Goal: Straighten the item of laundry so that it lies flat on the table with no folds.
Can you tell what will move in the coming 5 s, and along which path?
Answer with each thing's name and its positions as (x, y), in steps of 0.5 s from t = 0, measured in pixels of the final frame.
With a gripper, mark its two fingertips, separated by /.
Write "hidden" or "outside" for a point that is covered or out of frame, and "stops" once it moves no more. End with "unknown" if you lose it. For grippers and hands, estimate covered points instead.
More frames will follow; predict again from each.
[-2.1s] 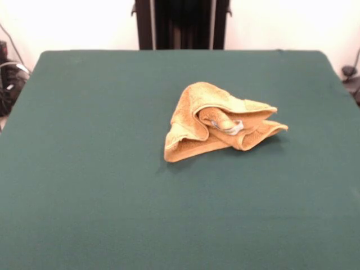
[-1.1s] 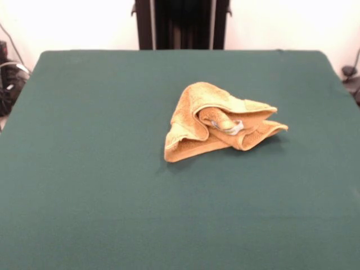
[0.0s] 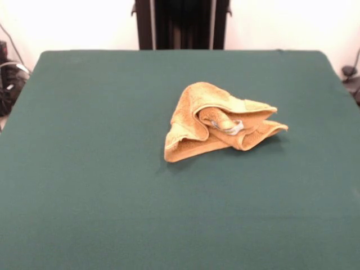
gripper: outside (297, 11)/(276, 11) (289, 44)/(269, 44) (282, 56)/(263, 56) (279, 60)/(261, 59) (283, 59)/(264, 59) (292, 59)/(273, 58) (299, 60)/(279, 60) (299, 60)/(279, 60) (299, 60)/(279, 60) (299, 69)/(279, 69)

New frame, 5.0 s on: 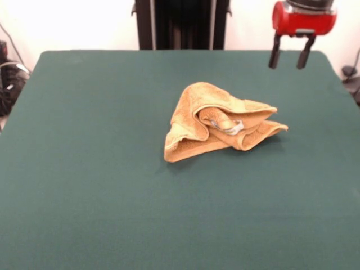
gripper: (299, 69)/(279, 69) (304, 86)/(283, 86) (310, 93)/(288, 92) (300, 96)/(276, 95) (296, 97)/(272, 96) (294, 98)/(271, 96) (293, 98)/(270, 96) (272, 101)/(250, 100) (278, 101)/(257, 102) (300, 98)/(281, 100) (313, 97)/(295, 100)

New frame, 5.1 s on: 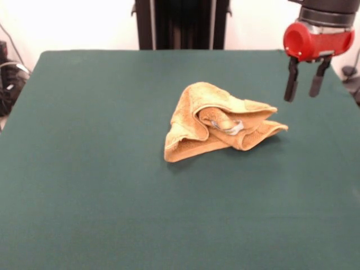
gripper: (314, 97)/(296, 100) (310, 101)/(293, 106) (315, 104)/(300, 109) (315, 102)/(301, 108) (319, 97)/(306, 103) (306, 99)/(293, 104) (296, 100)/(283, 105) (303, 98)/(290, 104) (290, 91)/(277, 97) (270, 86)/(257, 91) (272, 86)/(260, 93)

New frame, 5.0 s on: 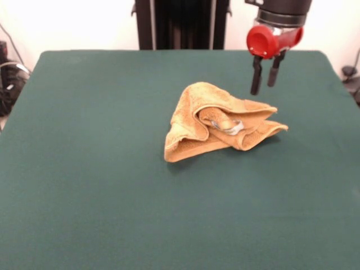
gripper: (271, 86)/(259, 93) (276, 86)/(264, 92) (277, 89)/(266, 96) (276, 93)/(265, 100) (272, 96)/(263, 103) (270, 96)/(261, 104) (274, 90)/(264, 98) (281, 79)/(270, 85) (290, 76)/(278, 83) (292, 76)/(281, 83) (287, 77)/(276, 83)

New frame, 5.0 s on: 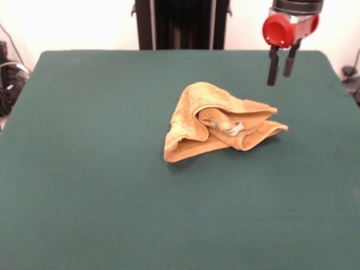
gripper: (286, 77)/(274, 83) (267, 80)/(253, 86) (266, 87)/(251, 94) (271, 88)/(257, 95) (263, 98)/(251, 107) (259, 103)/(249, 112) (260, 103)/(249, 112) (260, 103)/(249, 112) (260, 103)/(251, 111) (259, 106)/(259, 106) (263, 106)/(263, 106)

